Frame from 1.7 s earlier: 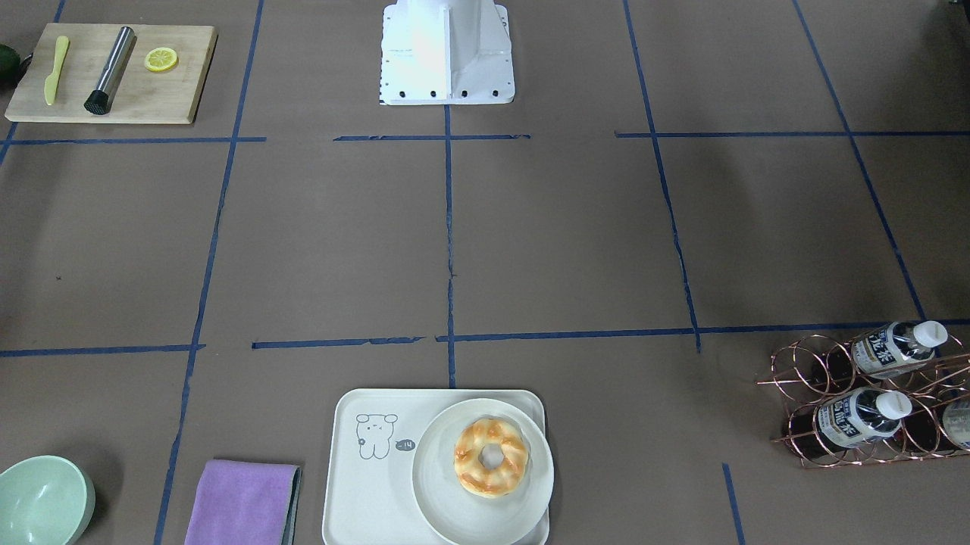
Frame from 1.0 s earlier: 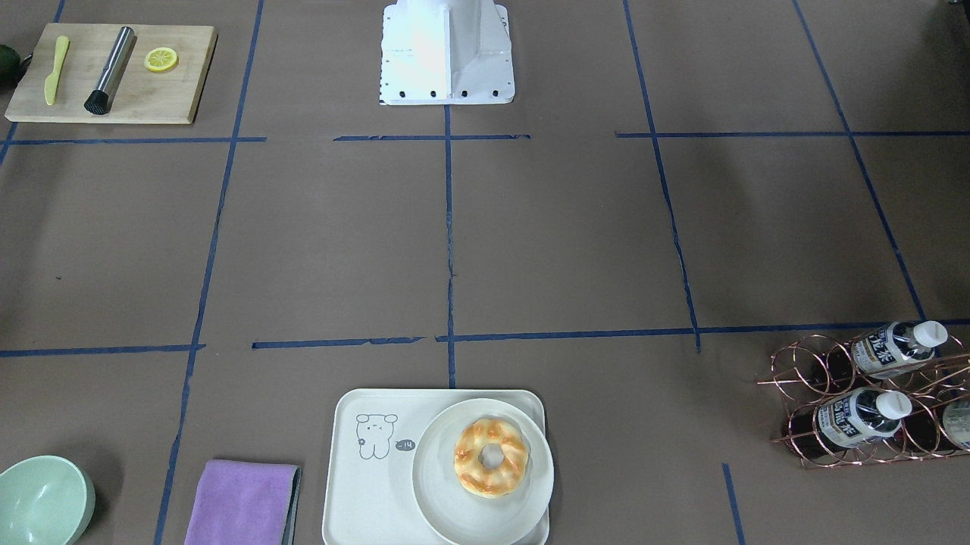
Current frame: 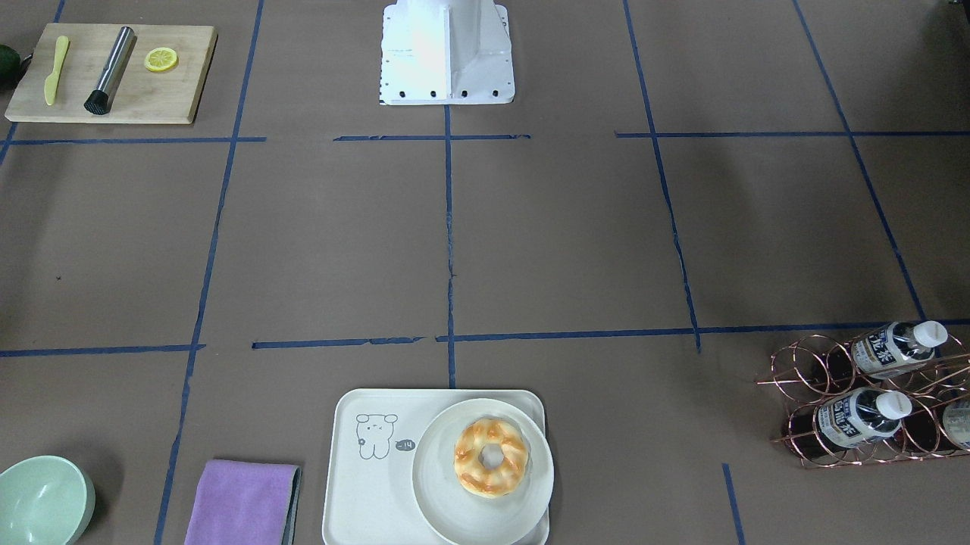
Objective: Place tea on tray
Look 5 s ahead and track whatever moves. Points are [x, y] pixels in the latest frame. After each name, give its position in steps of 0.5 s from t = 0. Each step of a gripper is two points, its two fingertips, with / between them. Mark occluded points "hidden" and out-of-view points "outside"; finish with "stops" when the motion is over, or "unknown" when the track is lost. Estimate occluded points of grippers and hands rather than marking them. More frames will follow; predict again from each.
robot's left gripper: outside outside outside outside/[943, 197] [968, 233]/[905, 232] [958, 297]/[891, 295] [965, 324]/[896, 322] [966, 327]/[896, 326] [966, 329]/[898, 328] stops

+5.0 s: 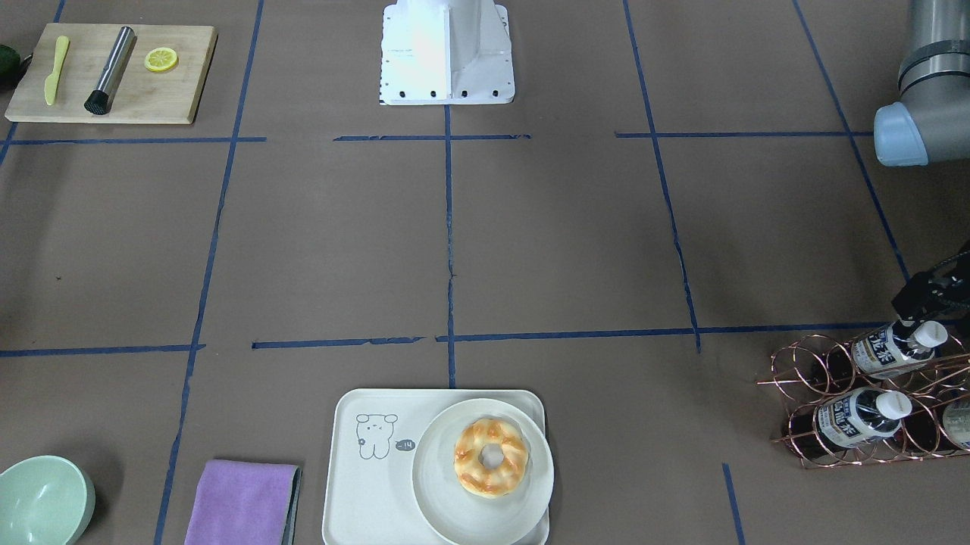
dark tea bottle with white cap: [875, 354] [875, 354] [875, 354] [878, 354] [882, 354] [885, 354] [902, 346] [921, 338] [929, 330] [854, 292] [780, 254]
robot's left gripper: [960, 334]/[900, 334] [957, 337]/[900, 338] [950, 340]/[904, 340] [943, 341]/[907, 341] [941, 341]/[909, 341] [946, 342]/[921, 343] outside/[946, 331] outside outside outside [874, 210]/[847, 211]

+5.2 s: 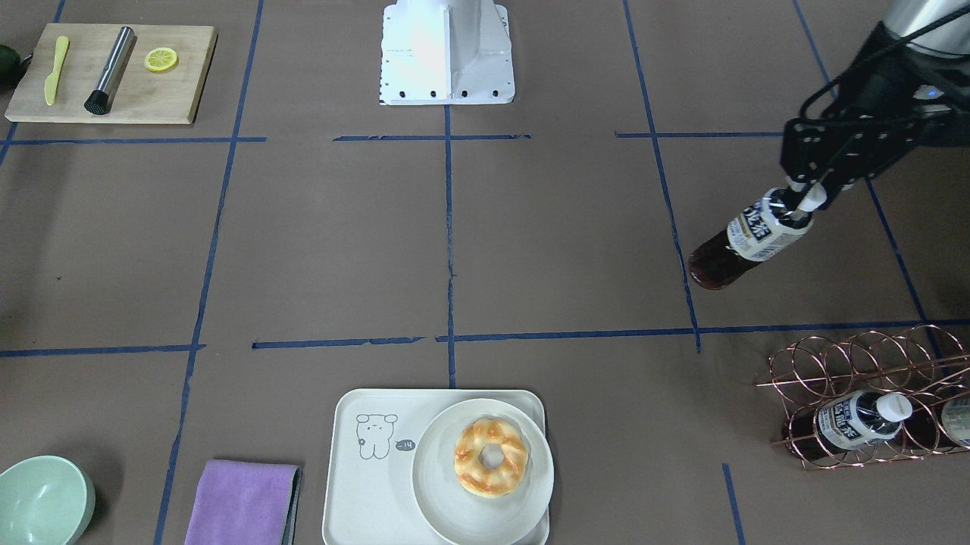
dark tea bottle with white cap: [752, 239] [619, 235] [518, 232] [482, 232] [448, 232] stops
robot's left gripper: [808, 206]/[782, 206] [657, 191]/[631, 192] [519, 204]/[495, 206] [472, 197]/[448, 199] [462, 204]/[439, 205] [480, 206]/[431, 208] [491, 192]/[426, 193] [533, 164]/[466, 163] [661, 144]/[592, 141] [766, 113]/[694, 112] [872, 101]/[795, 99]
robot's right gripper: outside outside outside outside outside outside outside outside outside [106, 183]/[46, 187] [253, 160]/[191, 164]

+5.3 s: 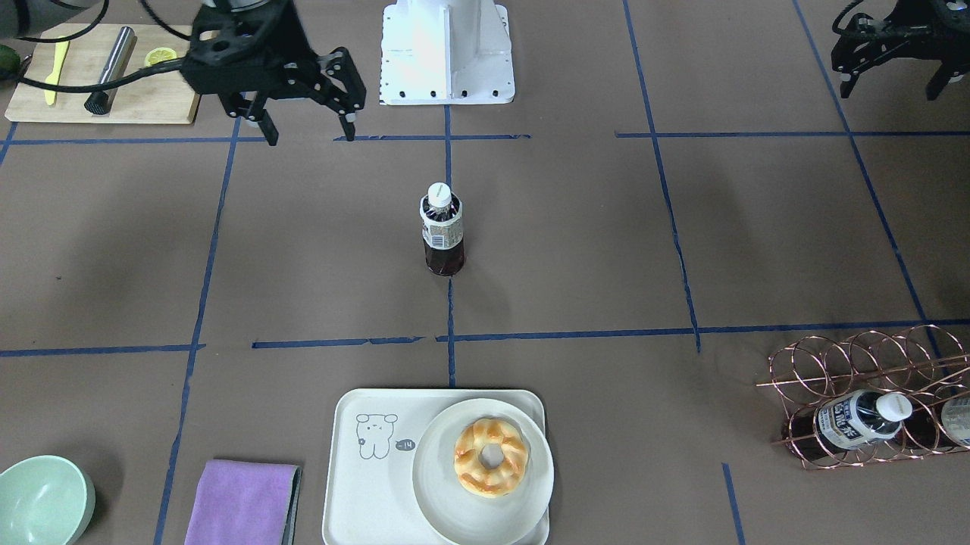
dark tea bottle with white cap: [443, 233] [443, 233] [443, 233] [443, 233] [443, 233] [443, 233] [442, 233] [438, 232] [433, 242] [416, 311] [389, 425]
robot's left gripper: [927, 95]/[847, 93] [953, 87]/[874, 85] stops
robot's right gripper: [350, 141]/[283, 145] [457, 144]/[391, 148] [498, 180]/[433, 182] [488, 193]/[423, 197] [473, 203]/[411, 208] [459, 206]/[422, 209] [454, 203]/[428, 206] [450, 198]/[428, 200] [439, 200]/[416, 202] [422, 275]/[395, 276] [393, 405]/[363, 405]

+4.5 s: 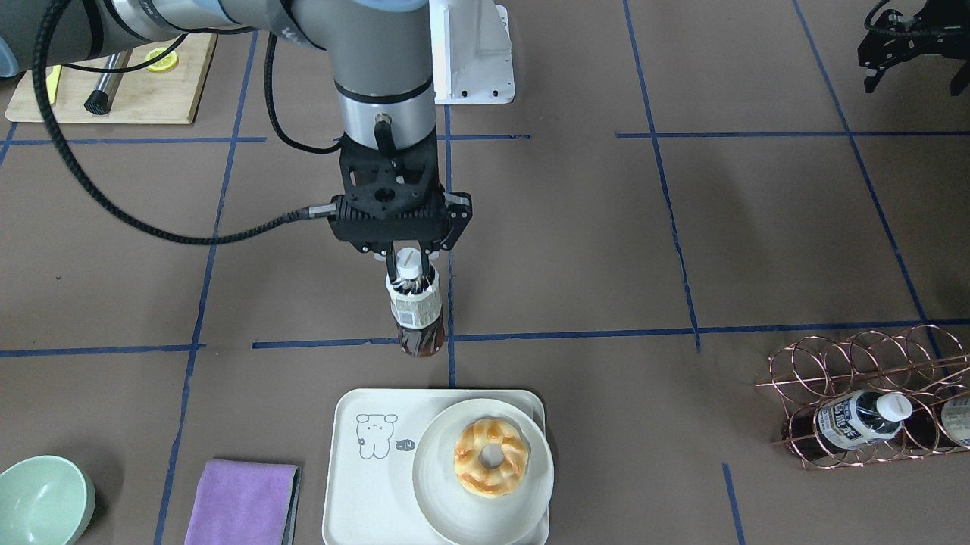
dark tea bottle with white cap: [417, 307] [390, 422] [375, 449] [364, 461] stops
robot's left gripper: [951, 90]/[872, 88] [951, 89]/[872, 86] [951, 88]/[871, 85] [951, 87]/[871, 84] [951, 87]/[871, 84] [952, 88]/[872, 84] [951, 88]/[872, 85] [951, 88]/[872, 85] [952, 89]/[872, 85] [960, 87]/[880, 85] outside/[917, 94]
robot's right gripper: [422, 272]/[395, 273] [395, 403]/[365, 403] [359, 447]/[329, 447] [355, 455]/[326, 455] [363, 450]/[335, 451] [363, 450]/[335, 451] [385, 448]/[314, 452] [403, 430]/[324, 436] [337, 304]/[258, 313] [183, 241]/[106, 256] [26, 220]/outside

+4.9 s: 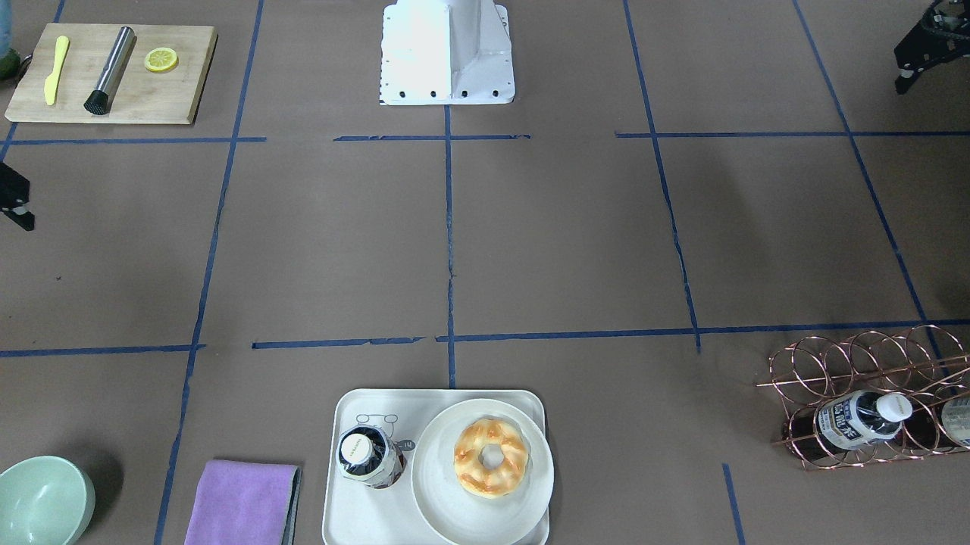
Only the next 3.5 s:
robot's left gripper: outside/[904, 89] outside outside stops
robot's right gripper: [54, 224]/outside outside outside outside outside outside outside outside

